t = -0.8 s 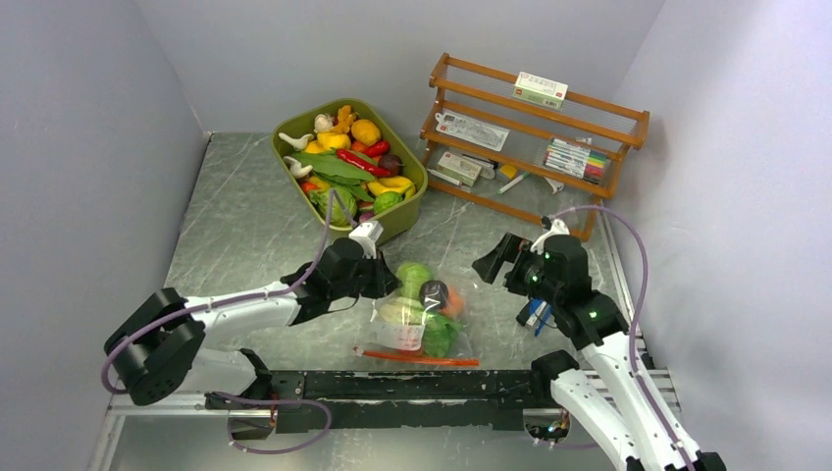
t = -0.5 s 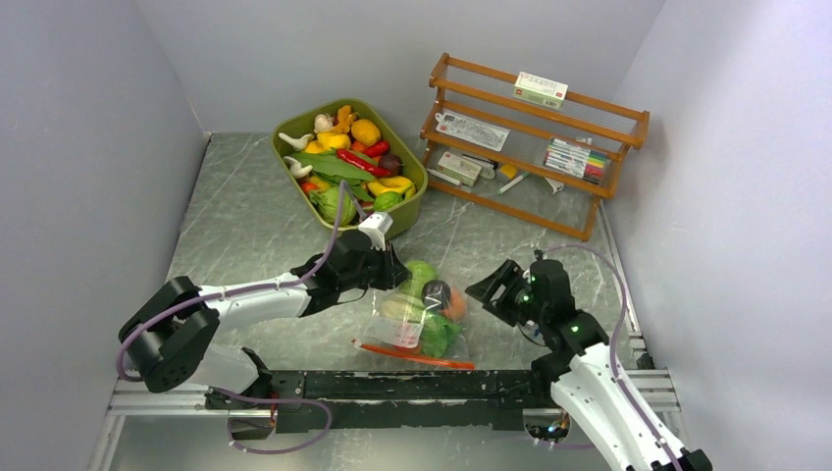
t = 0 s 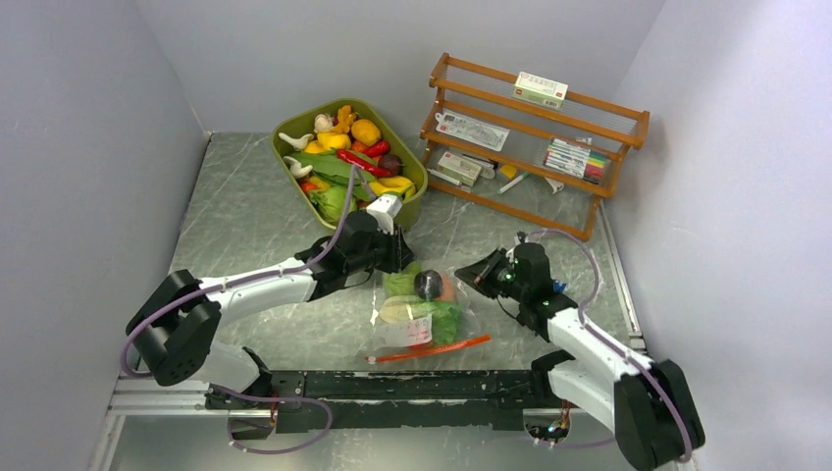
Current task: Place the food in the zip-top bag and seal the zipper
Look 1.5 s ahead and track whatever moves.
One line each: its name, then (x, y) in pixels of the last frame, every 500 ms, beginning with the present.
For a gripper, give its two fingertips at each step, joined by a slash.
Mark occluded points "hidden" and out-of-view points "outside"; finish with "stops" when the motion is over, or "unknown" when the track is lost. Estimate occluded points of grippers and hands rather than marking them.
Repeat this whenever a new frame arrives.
clear zip-top bag of vegetables with orange zipper: (424, 311) (439, 299) stops
robot's left gripper: (409, 254)/(414, 255) (397, 224)/(409, 228) (319, 206)/(358, 219) (287, 227)/(327, 237)
robot's right gripper: (457, 271)/(458, 272) (464, 243)/(469, 247) (491, 201)/(529, 211) (499, 216)/(537, 224)

